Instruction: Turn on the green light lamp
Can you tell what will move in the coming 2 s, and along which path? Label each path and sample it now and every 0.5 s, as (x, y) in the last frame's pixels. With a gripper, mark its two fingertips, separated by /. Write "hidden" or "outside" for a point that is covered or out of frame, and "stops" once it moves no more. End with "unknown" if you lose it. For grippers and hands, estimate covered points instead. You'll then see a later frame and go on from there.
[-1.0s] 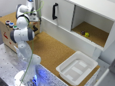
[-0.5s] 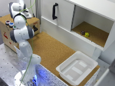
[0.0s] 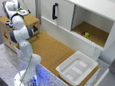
gripper: (19, 19)/(13, 20) (17, 19)/(14, 20) (15, 20)/(15, 20) (16, 22)/(16, 22) (16, 22)/(16, 22)

